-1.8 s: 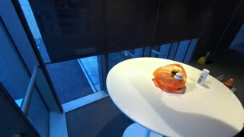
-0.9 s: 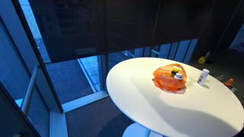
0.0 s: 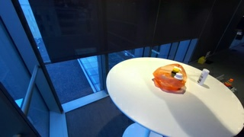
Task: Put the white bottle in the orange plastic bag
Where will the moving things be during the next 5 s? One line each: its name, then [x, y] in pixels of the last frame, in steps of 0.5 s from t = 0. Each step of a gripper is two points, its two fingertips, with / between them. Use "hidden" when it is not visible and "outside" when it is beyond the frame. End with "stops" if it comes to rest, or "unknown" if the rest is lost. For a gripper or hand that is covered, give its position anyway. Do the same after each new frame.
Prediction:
white bottle: [203, 77] [203, 77] [203, 77] [203, 77] [203, 77] [203, 77] [203, 77] [202, 76] [201, 76] [196, 72] [191, 65]
gripper: outside/[239, 40] outside/[231, 50] [236, 53]/[221, 54] [234, 54]/[220, 55] [231, 57]/[217, 58] [222, 61]/[208, 62] [218, 67]/[204, 67] [212, 71]/[200, 71] [206, 72]/[202, 72] [199, 67]/[195, 68] [194, 59]/[189, 60]

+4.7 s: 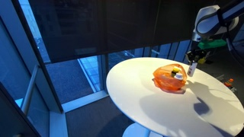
white bottle: [192, 68] [190, 63] [188, 57] [184, 58] [180, 59] [175, 64] [173, 69] [172, 72] [172, 76] [172, 78] [172, 79]
gripper: [196, 64]/[191, 65] [193, 55]/[188, 55] [192, 52]/[187, 53] [191, 53]/[187, 54] [184, 54]/[180, 54] [179, 58]/[175, 59] [176, 64]/[173, 65] [174, 68]/[170, 69] [174, 72]/[171, 73] [175, 77]/[172, 77] [174, 77]/[171, 77]

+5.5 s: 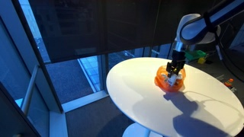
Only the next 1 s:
gripper: [176, 75]/[170, 77] [177, 69]/[169, 72] [186, 60]/[178, 62]

